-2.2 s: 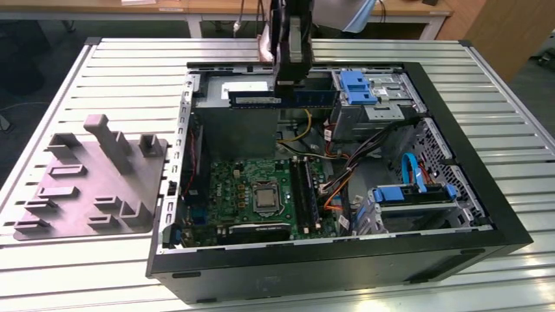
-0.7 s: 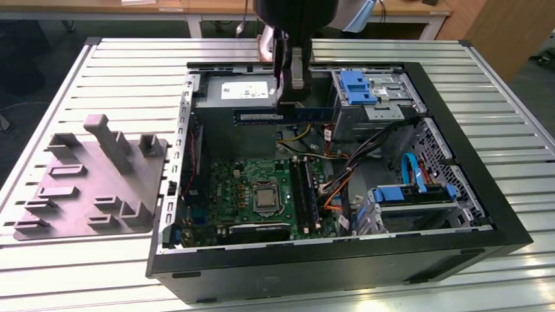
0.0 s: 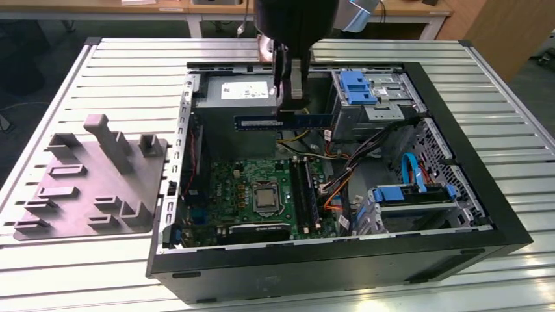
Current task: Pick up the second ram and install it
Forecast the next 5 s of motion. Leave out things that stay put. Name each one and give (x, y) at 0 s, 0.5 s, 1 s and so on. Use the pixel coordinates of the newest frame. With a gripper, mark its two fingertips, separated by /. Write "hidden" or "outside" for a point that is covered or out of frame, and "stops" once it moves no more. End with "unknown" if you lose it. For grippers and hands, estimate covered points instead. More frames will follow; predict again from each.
blue RAM stick: (284, 122) (284, 127) (284, 130) (284, 133) (284, 135) stops
gripper: (285, 124)/(285, 125) (284, 129)/(285, 129) (285, 132)/(285, 133) (285, 136)/(285, 136) (285, 138)/(285, 139) stops

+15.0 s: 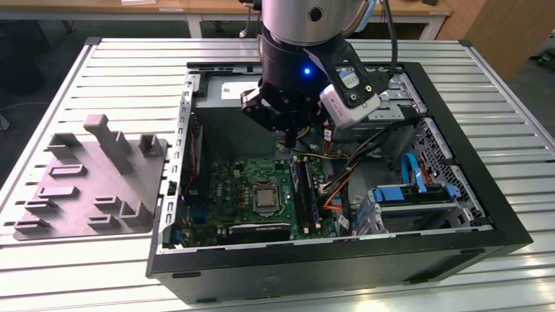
blue RAM stick: (291, 153) (292, 154) (293, 155) (293, 156) (294, 157) (294, 159) (295, 160) (296, 162) (296, 163) stops
gripper: (291, 147)/(290, 148) (293, 148)/(292, 148) (293, 149)/(292, 149) (293, 150)/(292, 150) (294, 151)/(293, 152) (295, 153)/(294, 153) (295, 154)/(294, 154) (295, 155)/(294, 155) (297, 157)/(296, 157) stops

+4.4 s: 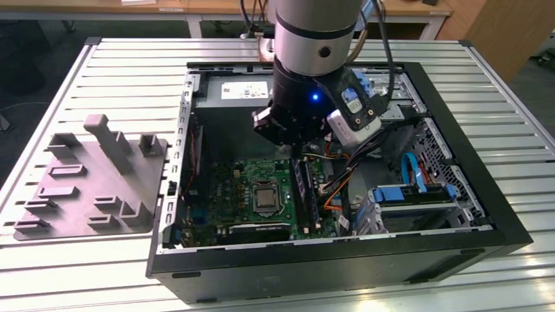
blue RAM stick: (297, 165) (297, 166) (297, 168) (297, 168) (297, 169) (297, 170) (298, 172) (298, 173) stops
gripper: (297, 158)/(296, 158) (296, 160)/(295, 160) (296, 161)/(296, 161) (297, 162)/(296, 162) (296, 163)/(295, 163) (296, 164)/(295, 164) (296, 165)/(296, 165) (297, 167)/(296, 167) (298, 169)/(297, 169) stops

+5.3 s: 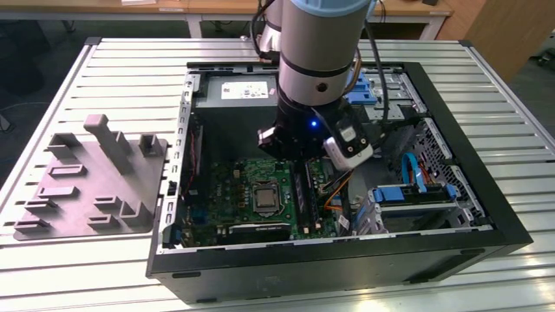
blue RAM stick: (300, 178) (300, 179) (300, 180) (300, 181) (301, 182) (302, 182) (303, 183) (305, 184) stops
gripper: (299, 173)/(298, 173) (299, 174)/(298, 174) (299, 175)/(298, 175) (299, 176)/(298, 176) (300, 176)/(299, 177) (301, 177)/(301, 177) (303, 177)/(302, 177) (305, 179)/(304, 179) (305, 182)/(304, 182) stops

